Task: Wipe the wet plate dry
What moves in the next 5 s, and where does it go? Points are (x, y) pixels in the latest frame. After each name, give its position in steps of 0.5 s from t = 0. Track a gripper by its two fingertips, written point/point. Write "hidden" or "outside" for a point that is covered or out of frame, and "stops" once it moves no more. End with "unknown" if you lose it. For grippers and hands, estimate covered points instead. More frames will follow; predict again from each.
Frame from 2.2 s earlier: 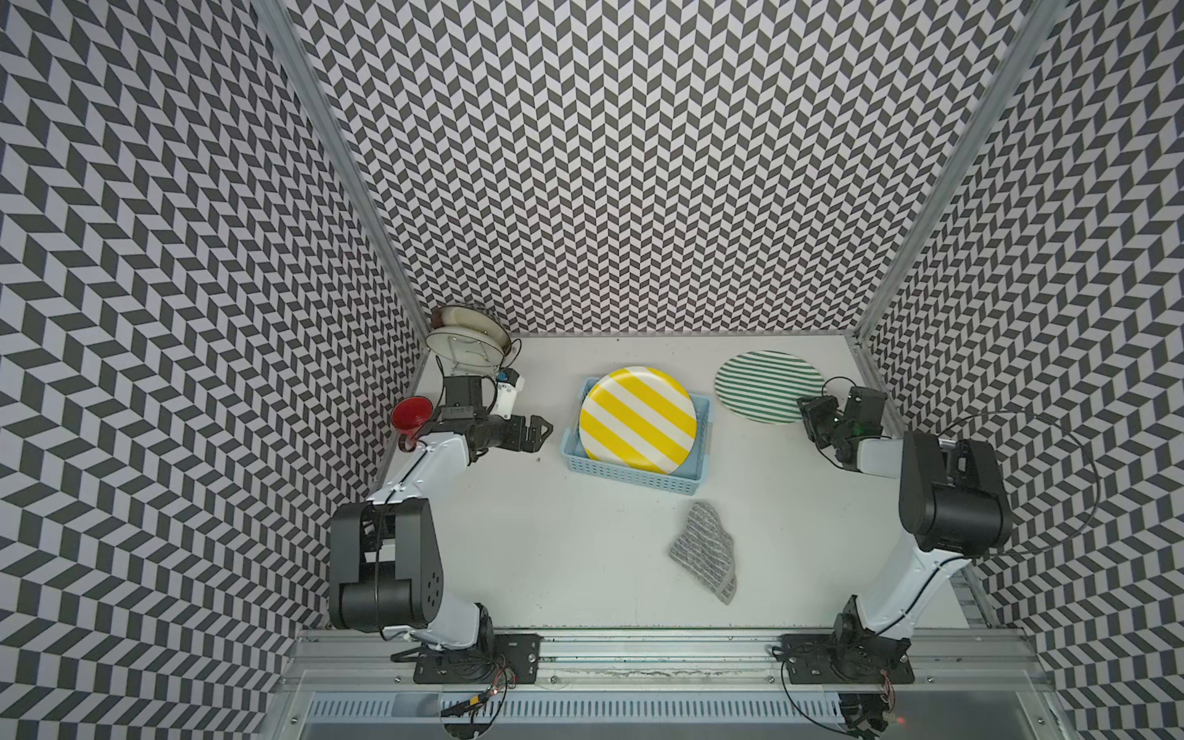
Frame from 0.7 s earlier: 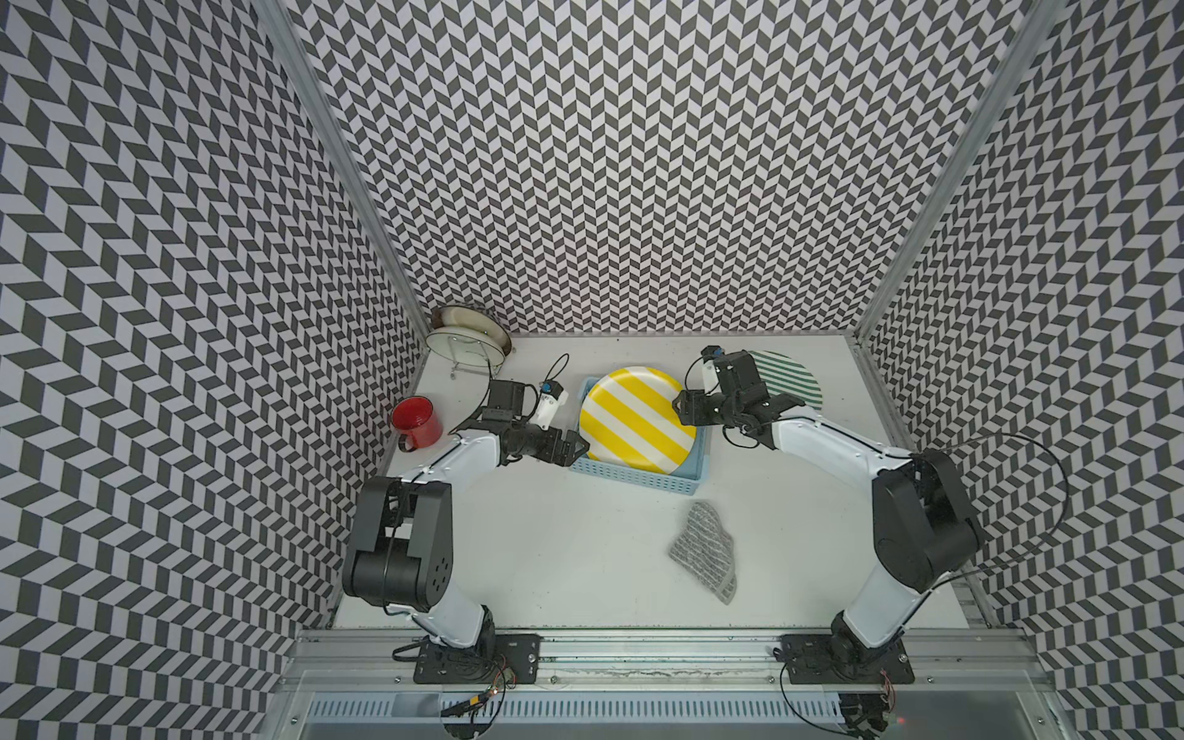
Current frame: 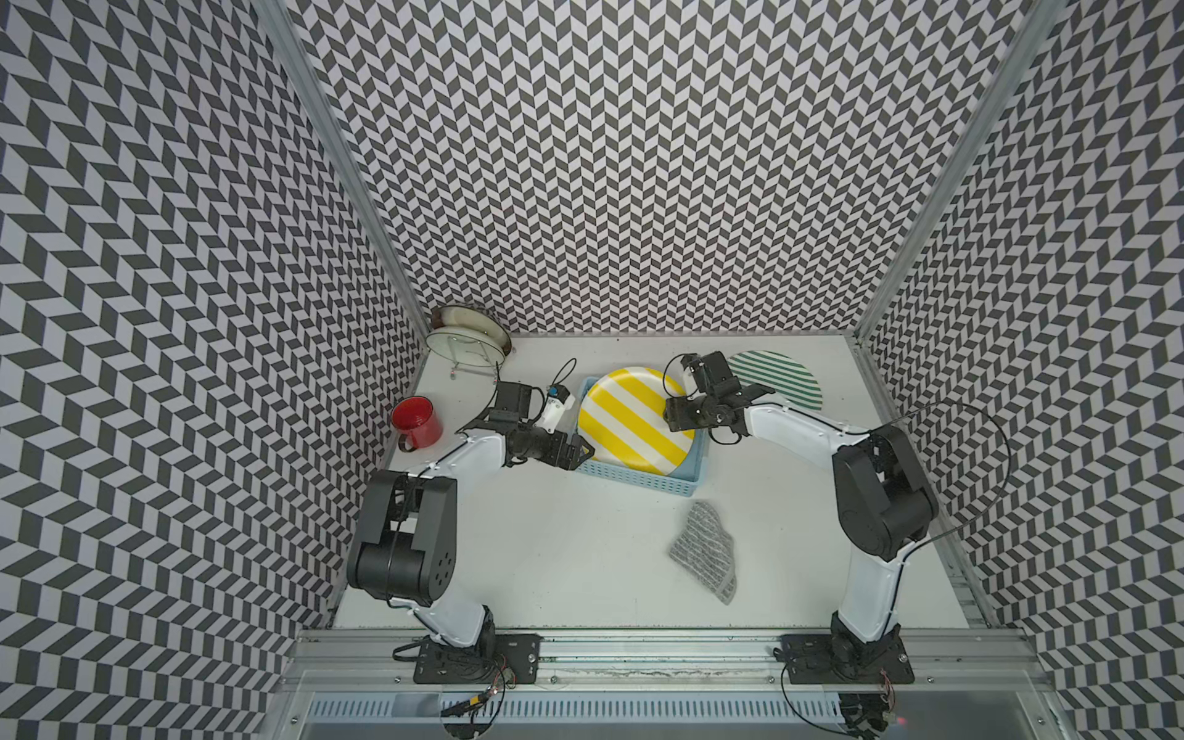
yellow and white striped plate: (636, 418) (626, 423) (629, 424) (638, 418) (644, 426) (651, 433) (649, 431) (642, 421) (635, 411) (621, 381) (620, 377)
robot's left gripper: (560, 441)/(592, 453) (562, 446)/(594, 457) (567, 449)/(598, 461) (566, 445)/(600, 458) (544, 378)/(580, 393) (585, 404)/(601, 432) (609, 423)/(612, 452) (608, 433)/(608, 436) (595, 410)/(597, 413) (584, 385)/(586, 387) (584, 385)/(586, 387)
robot's right gripper: (664, 415)/(691, 412) (663, 413)/(677, 412) (648, 416)/(652, 415) (667, 389)/(670, 389) (715, 370)/(717, 370) (702, 413)/(703, 411) (686, 428)/(686, 426) (682, 425)/(683, 422) (690, 419)/(705, 414) (702, 517)/(728, 517) (702, 553)/(724, 551)

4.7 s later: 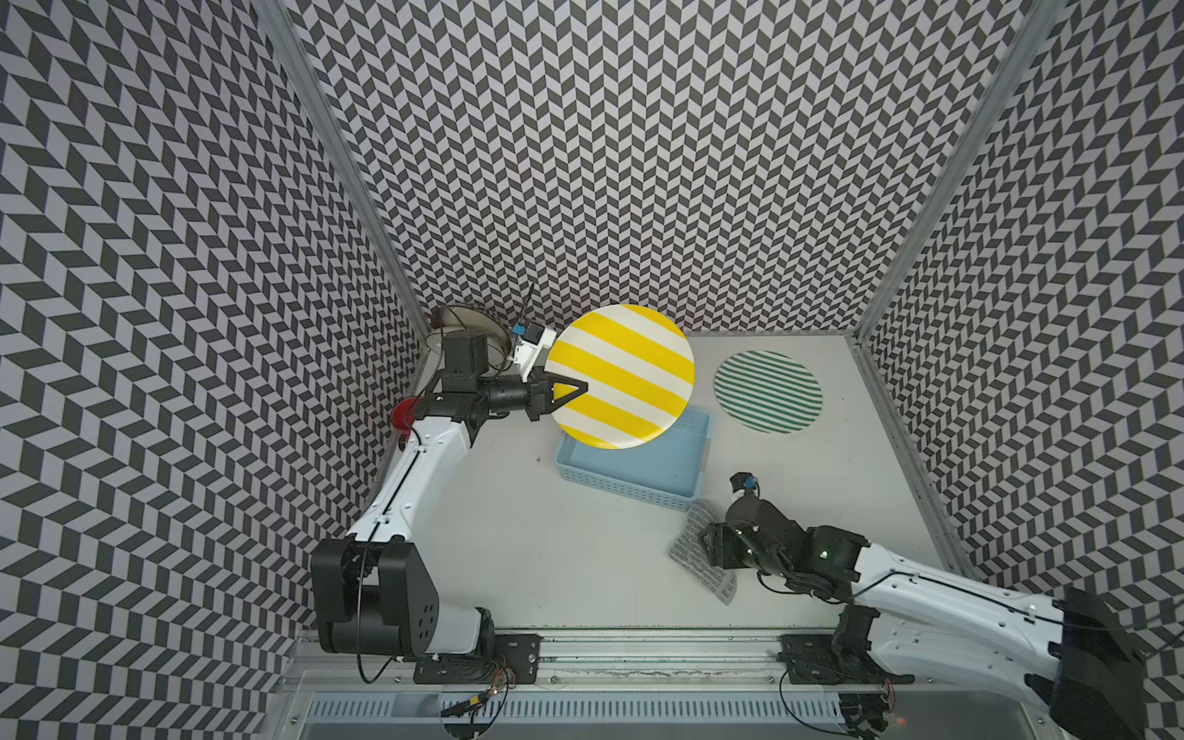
gray cloth: (705, 549) (709, 549) (681, 546) (641, 445) (593, 346) (655, 327) (644, 344) (593, 364) (648, 377) (593, 431) (634, 425)
robot's right gripper: (700, 537)/(727, 536) (711, 548)/(721, 548) (692, 540)/(694, 539) (653, 472)/(655, 471) (594, 340)/(596, 339) (660, 333)/(662, 333) (647, 353)/(649, 353) (581, 374)/(583, 373) (671, 380)/(673, 379) (589, 438)/(590, 437) (594, 439)/(596, 438)

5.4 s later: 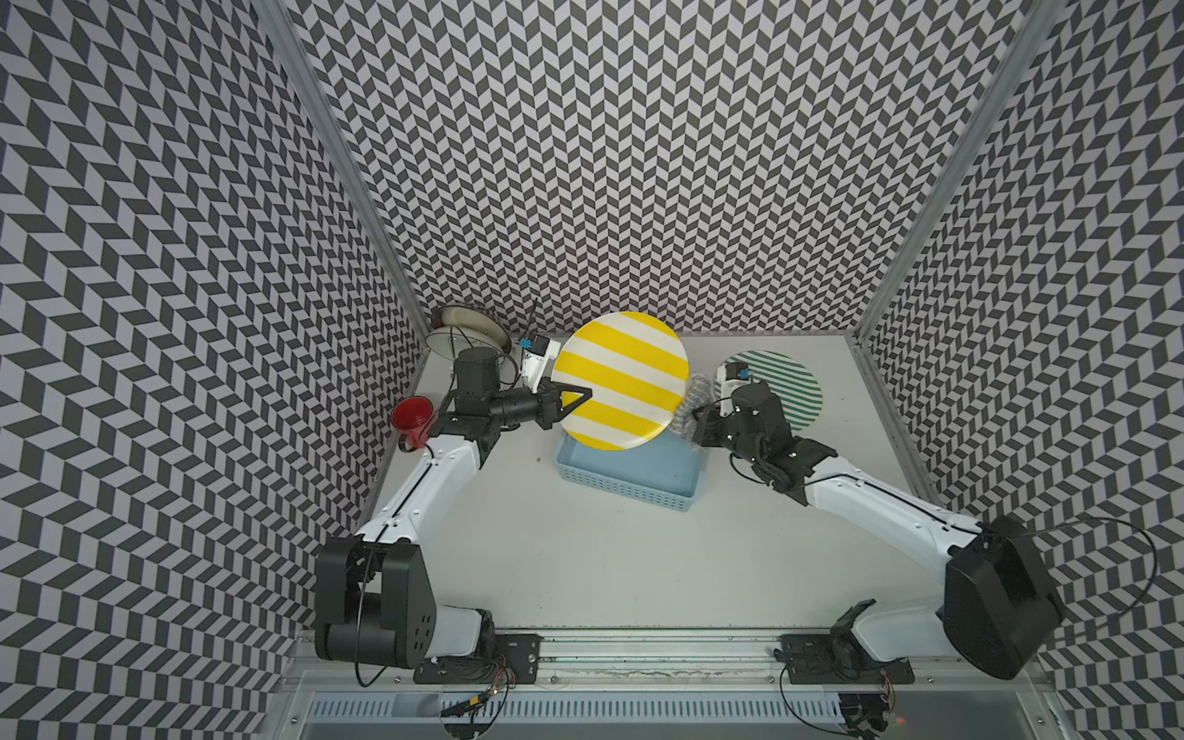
yellow and white striped plate: (620, 381) (633, 428) (647, 476) (663, 515) (666, 514) (655, 502) (642, 489) (628, 474) (622, 464) (624, 455) (628, 430)
gray cloth: (692, 407) (697, 397) (688, 396) (637, 432) (648, 448) (649, 438) (651, 430) (659, 422) (671, 415) (683, 411) hidden
robot's left gripper: (588, 391)/(591, 393) (593, 390)/(595, 394) (611, 459)/(611, 464) (631, 491)/(630, 497) (633, 489)/(633, 495) (625, 479)/(625, 484) (606, 467)/(605, 473) (588, 452)/(588, 457) (581, 446)/(582, 451) (584, 440)/(584, 444) (587, 424)/(587, 426)
robot's right gripper: (694, 411)/(696, 411) (741, 385)/(743, 386) (693, 406)/(693, 405) (640, 455)/(640, 454) (644, 468)/(643, 466) (650, 463)/(650, 461) (657, 454)/(657, 452) (661, 447)/(661, 445) (673, 441)/(672, 440) (680, 434)/(680, 433) (682, 433)/(683, 431)

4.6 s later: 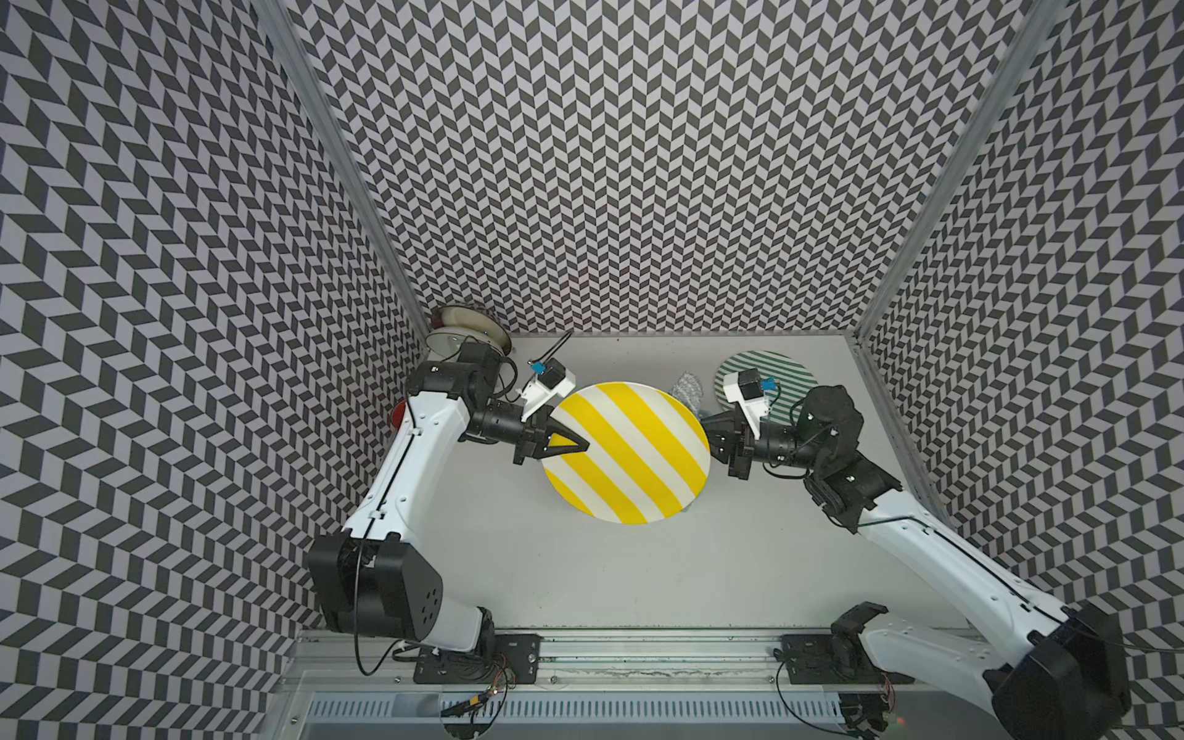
yellow and white striped plate: (625, 453) (629, 424) (627, 398) (625, 388) (631, 390) (635, 390) (637, 395) (636, 394) (631, 384) (626, 374) (635, 391)
gray cloth: (684, 411) hidden (677, 462) (668, 470) (653, 477) (618, 483) (588, 438) (597, 427) (663, 468) (730, 509) (759, 524)
robot's left gripper: (585, 438)/(586, 442) (586, 417)/(587, 420) (585, 399)/(586, 400) (587, 395)/(588, 395) (593, 398)/(594, 397) (597, 398)/(599, 397) (603, 404)/(604, 402) (599, 400)/(601, 400) (590, 371)/(593, 372) (590, 373)/(593, 375) (596, 385)/(599, 387)
robot's right gripper: (680, 433)/(680, 431) (683, 435)/(683, 433) (675, 447)/(676, 445) (662, 453)/(663, 451) (647, 459)/(648, 457) (612, 467)/(614, 465) (564, 435)/(566, 433) (621, 394)/(623, 393) (740, 466)/(742, 466) (749, 507)/(781, 519) (747, 436)/(789, 446)

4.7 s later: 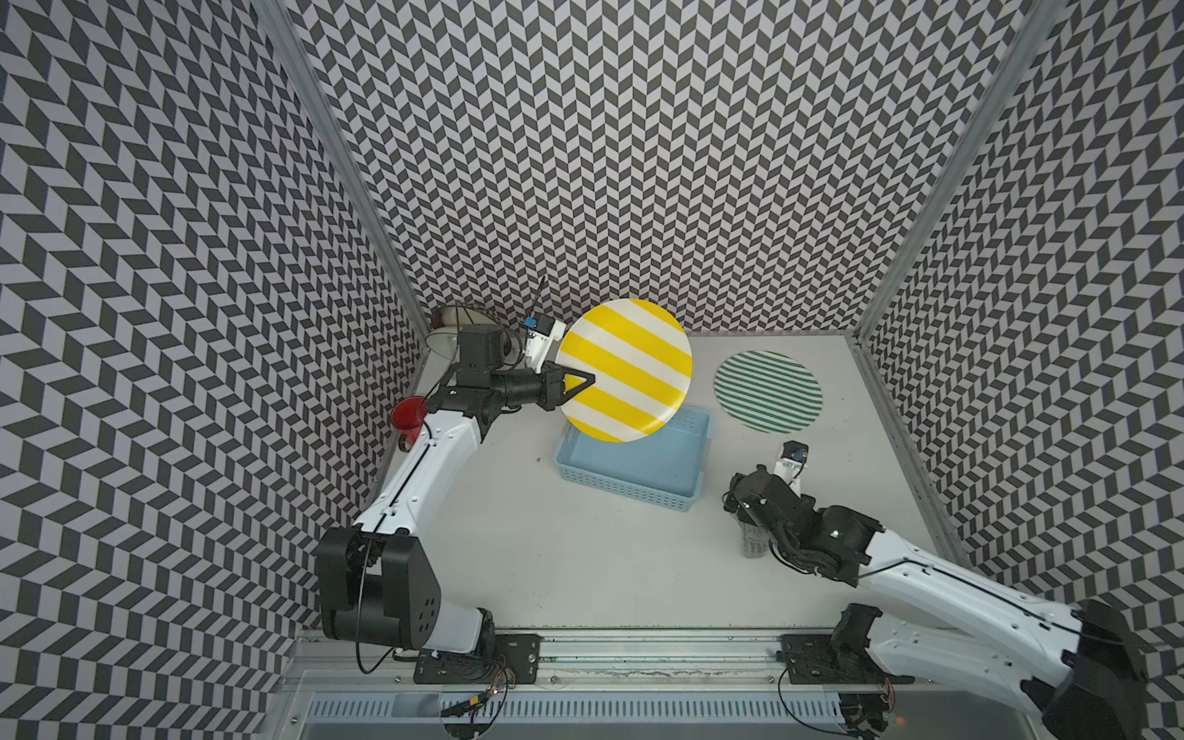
yellow and white striped plate: (623, 370) (642, 404) (660, 439) (672, 424) (764, 366) (773, 379) (772, 382) stops
robot's left gripper: (590, 377)/(593, 378) (611, 405)/(613, 407) (624, 436)/(624, 439) (617, 405)/(630, 433) (542, 367)/(579, 386) (526, 389)/(566, 405) (526, 388)/(567, 404) (528, 388)/(568, 404) (505, 396)/(549, 405) (488, 423)/(533, 428) (479, 427)/(526, 428)
robot's right gripper: (735, 480)/(783, 496) (732, 427)/(766, 428) (716, 435)/(733, 426) (727, 415)/(728, 414) (802, 379)/(803, 380) (809, 390)/(810, 392) (806, 390)/(808, 395) (812, 400)/(824, 424) (826, 393)/(846, 422) (825, 385)/(854, 405) (805, 408)/(852, 424)

